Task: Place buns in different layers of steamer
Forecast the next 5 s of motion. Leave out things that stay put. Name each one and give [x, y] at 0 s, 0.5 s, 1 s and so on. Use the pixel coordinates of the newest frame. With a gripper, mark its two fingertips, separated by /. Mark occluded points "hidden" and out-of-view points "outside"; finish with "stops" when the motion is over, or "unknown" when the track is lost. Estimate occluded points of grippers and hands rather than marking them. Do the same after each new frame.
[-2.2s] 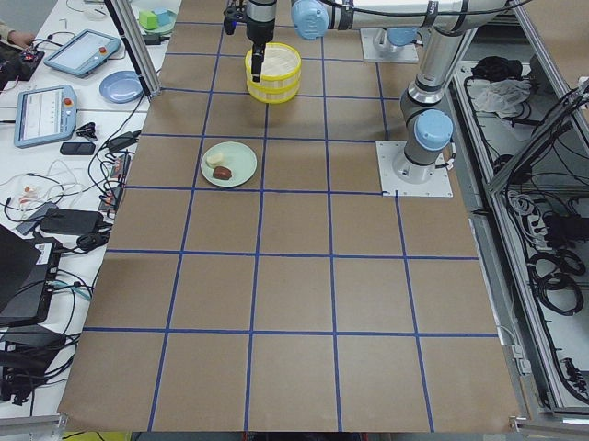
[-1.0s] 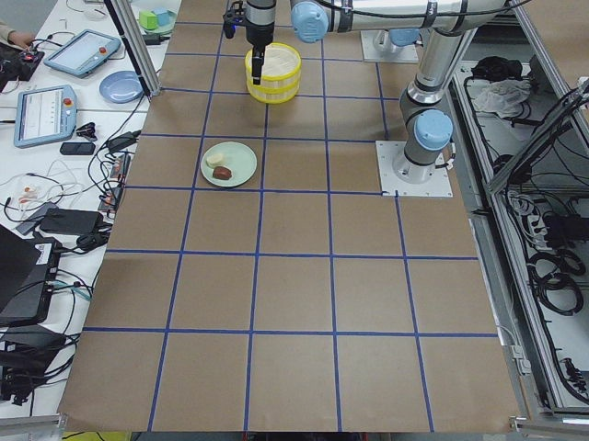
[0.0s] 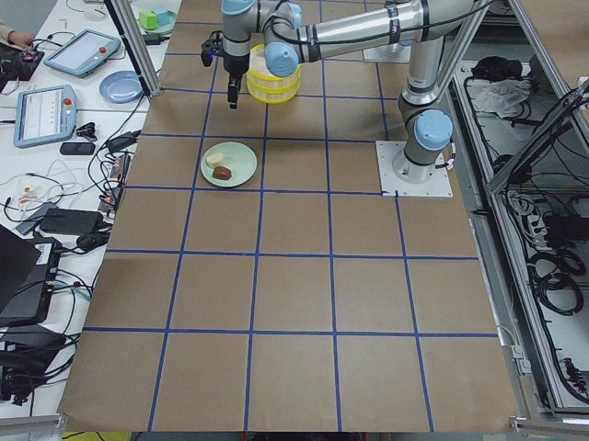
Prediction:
yellow upper steamer layer: [273, 66] [277, 44] [280, 22] [286, 9] [293, 3] [296, 0] [296, 0] [296, 0] [296, 0] [291, 15] [284, 35]
pale yellow bun: [214, 159] [215, 159] [216, 159] [217, 156] [217, 152] [222, 132] [231, 101] hidden hidden hidden hidden
left gripper: [233, 108]/[234, 102] [223, 131]/[224, 124] [214, 153]/[215, 146] [209, 161]/[211, 154] [210, 156]/[212, 149] [217, 136]/[219, 129] [228, 104]/[229, 98] [244, 86]/[245, 81] [263, 76]/[264, 71] [256, 93]/[257, 87] [239, 120]/[240, 114]

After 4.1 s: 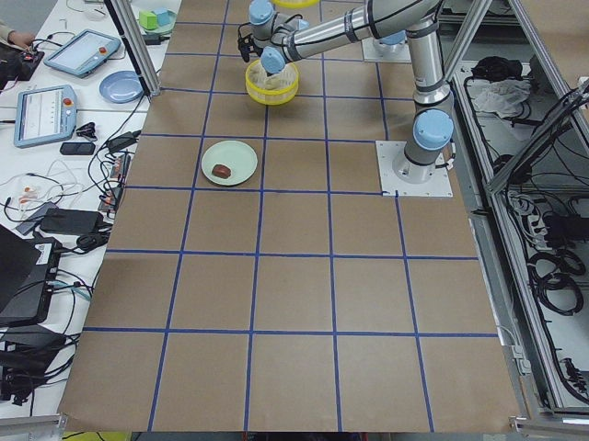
yellow upper steamer layer: [296, 0] [289, 20] [282, 41] [274, 61] [273, 64] stops
brown bun: [221, 171] [221, 171] [221, 171] [221, 171] [220, 172] [219, 173] [219, 163] [218, 142] [234, 97] [253, 62] [260, 60]
left gripper: [268, 74]/[269, 68] [251, 100]/[252, 95] [234, 127]/[235, 121] [217, 154]/[219, 148] [217, 164]/[218, 157] [217, 173]/[219, 166] [217, 167]/[219, 159] [216, 144]/[218, 138] [234, 100]/[235, 93] [255, 64]/[255, 58] [262, 62]/[263, 56]

